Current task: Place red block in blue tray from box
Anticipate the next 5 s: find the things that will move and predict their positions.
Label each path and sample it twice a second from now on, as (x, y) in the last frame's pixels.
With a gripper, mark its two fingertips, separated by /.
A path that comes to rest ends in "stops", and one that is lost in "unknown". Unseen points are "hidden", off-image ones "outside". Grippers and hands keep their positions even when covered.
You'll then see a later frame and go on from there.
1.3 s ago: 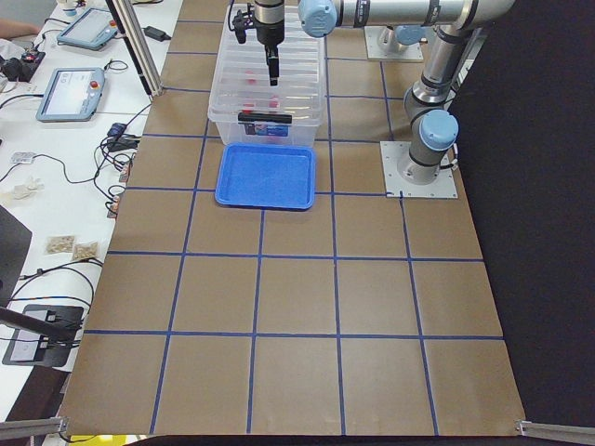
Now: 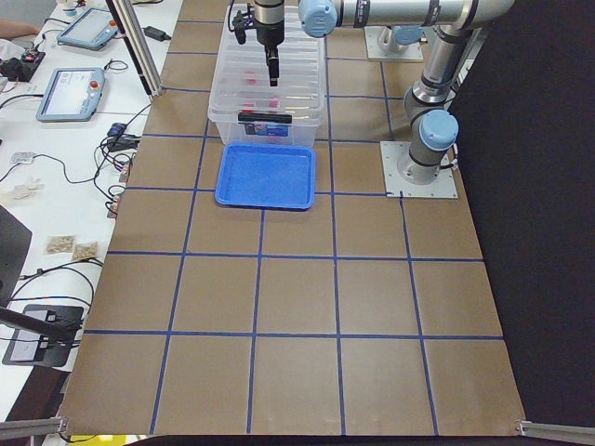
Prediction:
clear plastic box lid: (270, 58) (270, 55) (270, 53) (270, 50) (270, 46) (271, 41) (271, 36) (271, 32) (271, 29) stops
robot's left gripper: (274, 87)/(271, 69) (274, 88)/(271, 70) (274, 87)/(271, 69) (276, 87)/(273, 68) (275, 90)/(272, 71) (274, 91)/(271, 73) (271, 93)/(272, 75) (270, 96)/(273, 78) (272, 97)/(277, 78) (274, 103)/(278, 85) (274, 108)/(279, 90)
robot's right gripper: outside (280, 9)/outside (279, 16)/(279, 3) (278, 12)/outside (279, 7)/outside (279, 3)/outside outside outside outside outside outside

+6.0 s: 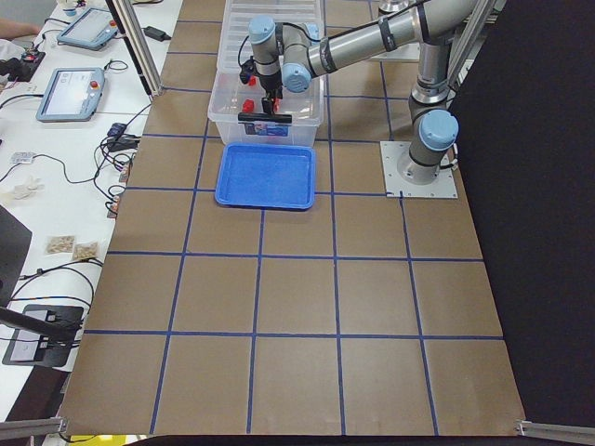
red block: hidden hidden hidden hidden hidden hidden hidden (270, 113) (267, 105) (263, 94) (261, 110)
robot's left gripper: (274, 117)/(281, 100) (271, 122)/(279, 105) (272, 123)/(279, 106) (270, 127)/(278, 110) (267, 129)/(275, 113) (268, 128)/(276, 113) (270, 128)/(275, 118) (270, 123)/(273, 118) (268, 110)/(270, 105) (263, 89)/(265, 84) (256, 114)/(256, 108)

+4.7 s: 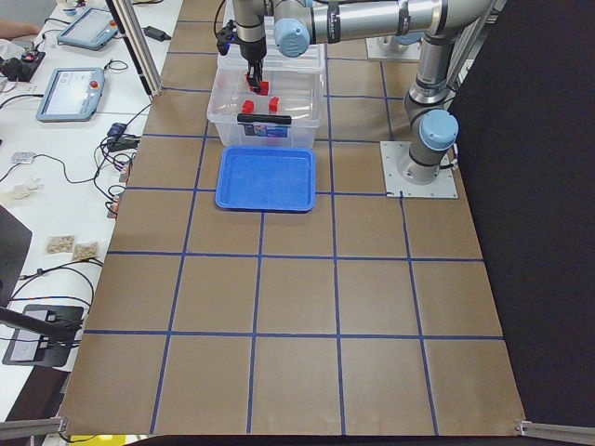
red block: (261, 88) (260, 132) (261, 150) (261, 165) (261, 179) stops
robot's left gripper: (258, 93)/(260, 87) (257, 138)/(257, 131) (258, 171)/(258, 165) (260, 185)/(260, 178) (258, 188)/(258, 172) (253, 167)/(253, 144) (264, 129)/(263, 107) (278, 102)/(276, 82) (289, 96)/(287, 77) stops

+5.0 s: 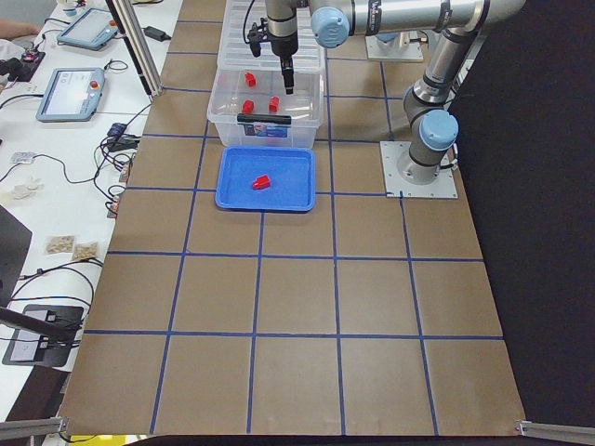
clear plastic box lid: (272, 22) (272, 25) (272, 27) (272, 29) (272, 32) (272, 35) (272, 39) (271, 42) (270, 45) (270, 50) (270, 54)
robot's right gripper: outside outside outside outside outside outside outside outside (276, 1)/outside (275, 5)/outside (274, 7)/outside

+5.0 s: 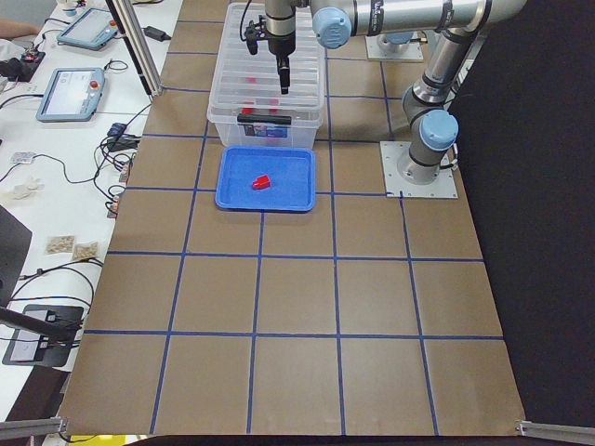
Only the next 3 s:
robot's right gripper: (274, 7)/outside (274, 7)/outside (274, 8)/outside outside outside outside outside

